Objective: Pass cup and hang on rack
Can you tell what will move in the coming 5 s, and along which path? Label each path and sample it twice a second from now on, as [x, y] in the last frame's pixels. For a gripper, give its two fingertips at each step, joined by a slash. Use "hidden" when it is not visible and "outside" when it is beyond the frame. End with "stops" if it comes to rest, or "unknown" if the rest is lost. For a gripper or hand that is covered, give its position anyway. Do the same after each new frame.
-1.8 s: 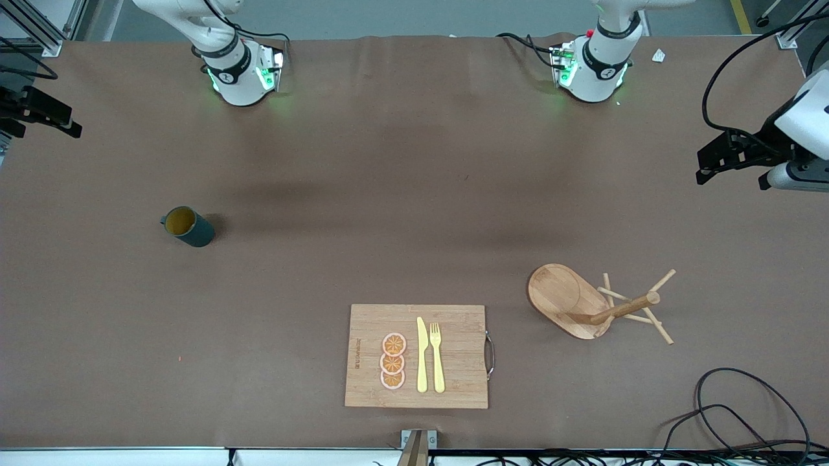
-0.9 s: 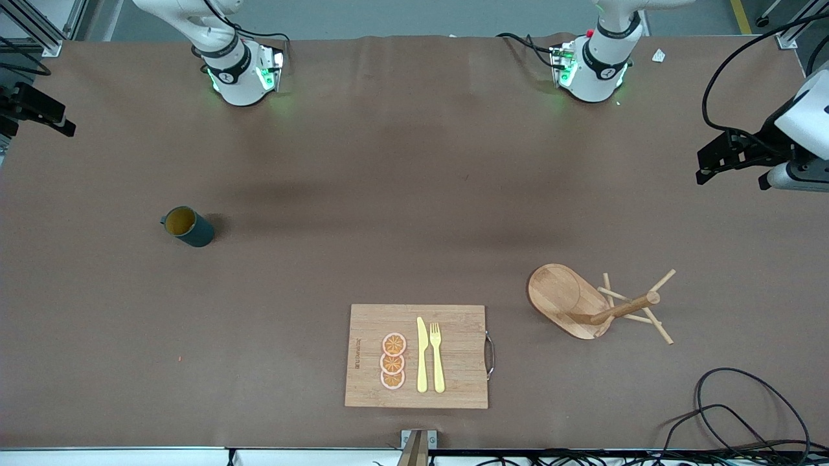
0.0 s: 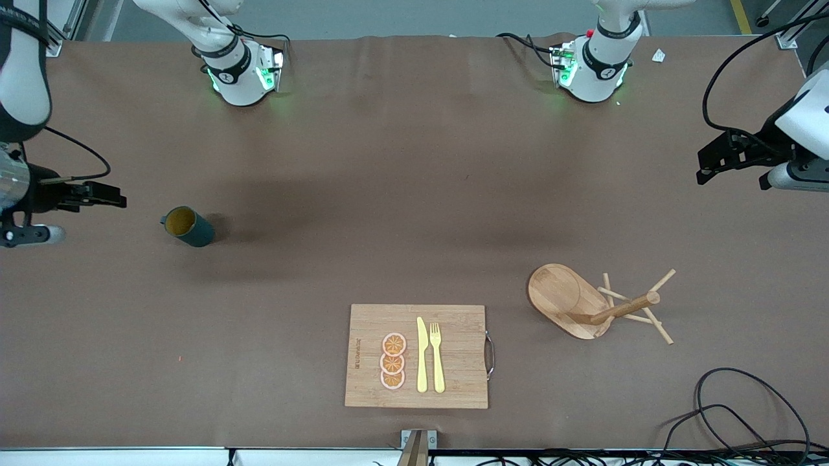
dark teal mug: [189, 227] [189, 227] [190, 226] [196, 225] [201, 223] [253, 217] [342, 209] [399, 210] [430, 209] [438, 202] [442, 198]
robot's left gripper: [701, 180]/[759, 185] [700, 180]/[758, 185] [700, 180]/[758, 185] [700, 180]/[758, 185] [700, 180]/[758, 185] [700, 180]/[758, 185] [701, 180]/[758, 185] [701, 180]/[758, 185] [701, 180]/[758, 185] [689, 182]/[746, 188] [668, 179]/[727, 187]
robot's right gripper: [79, 207]/[123, 203] [118, 236]/[154, 219] [150, 242]/[180, 223] [168, 240]/[181, 229] [176, 233]/[177, 232] [226, 226]/[228, 226] [326, 210]/[328, 210] [393, 213]/[395, 213] [413, 213]/[415, 213] [422, 202]/[423, 202] [428, 197]/[430, 197]

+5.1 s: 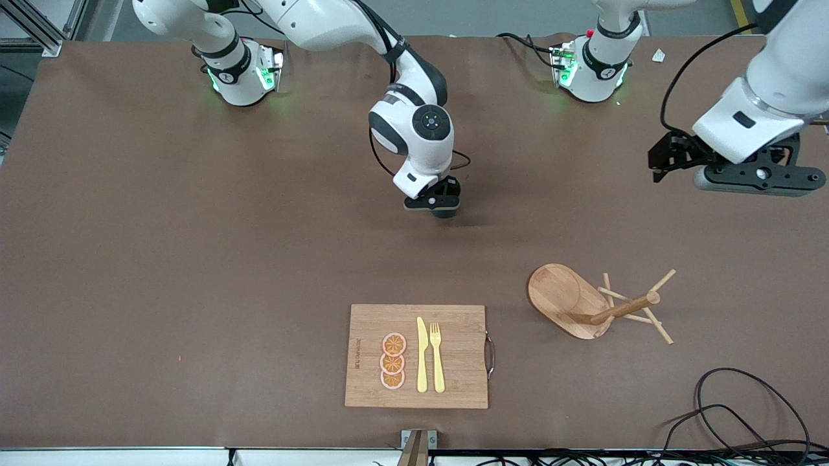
robot's left gripper: [657, 178]/[716, 183] [601, 161]/[657, 155] [571, 150]/[624, 141] [554, 144]/[606, 134] [475, 138]/[521, 121] [418, 153]/[452, 130] [409, 172]/[434, 149] [416, 182]/[439, 158] [416, 179]/[439, 156] [422, 190]/[444, 167] [427, 195]/[443, 178]
robot's right gripper: [429, 197]/[430, 197] [423, 203]/[440, 203] [404, 193]/[440, 189] [315, 213]/[356, 209] [190, 215]/[236, 214] [91, 204]/[140, 201] [56, 199]/[105, 198] [49, 196]/[99, 195] [54, 194]/[104, 192] [65, 190]/[112, 189] [60, 164]/[109, 164]

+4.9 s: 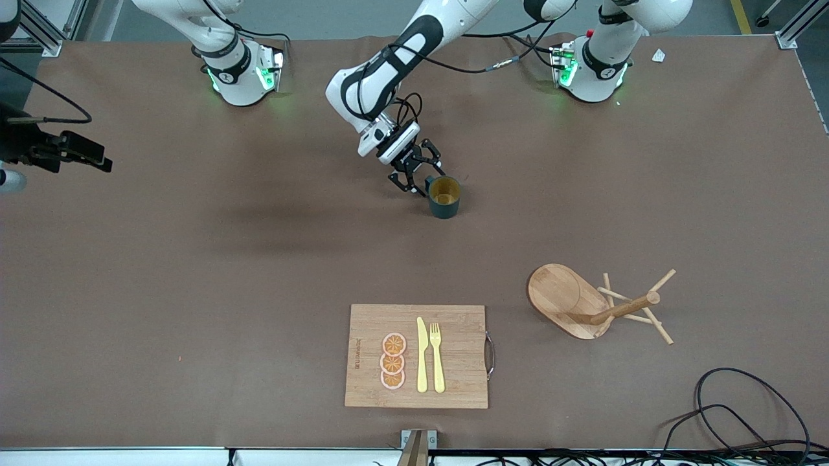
dark teal mug: [443, 197] [445, 198] [450, 205] [461, 211] [483, 222] [528, 239] [567, 254] [577, 263] [589, 272] [602, 281] [603, 289]
robot's left gripper: [425, 195]/[443, 176] [433, 192]/[440, 184] [437, 199]/[442, 193] [440, 200]/[446, 193] [471, 209]/[477, 201] [519, 231]/[523, 222] [590, 249]/[592, 239] [588, 260]/[589, 251] [604, 274]/[605, 265] [620, 279]/[620, 270] [630, 284]/[629, 267]
robot's right gripper: [60, 167]/[108, 167] [63, 163]/[111, 163] [51, 148]/[101, 147] [50, 139]/[100, 138] [46, 131]/[97, 130] [48, 131]/[98, 130] [53, 128]/[103, 128] [55, 124]/[104, 126] [59, 123]/[109, 125] [38, 125]/[92, 129] [38, 130]/[91, 134]

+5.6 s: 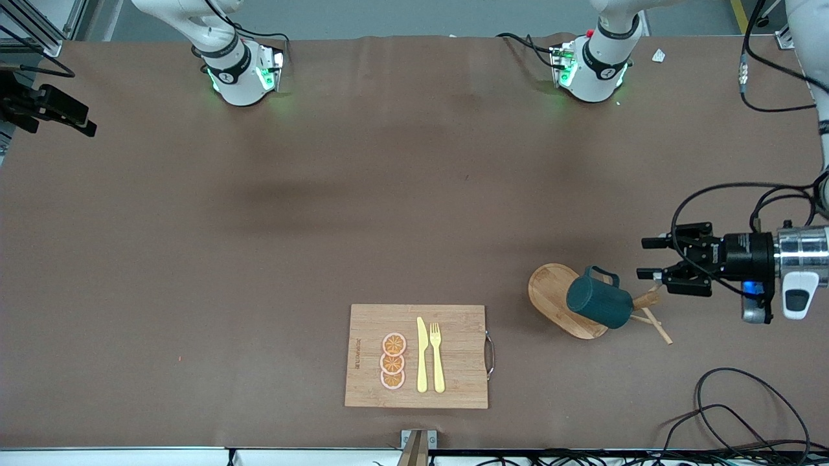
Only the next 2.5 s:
robot's left gripper: [639, 272]/[643, 245] [650, 228]/[684, 207] [678, 205]/[729, 199] [681, 197]/[734, 195] [689, 194]/[744, 192] [695, 177]/[750, 173]

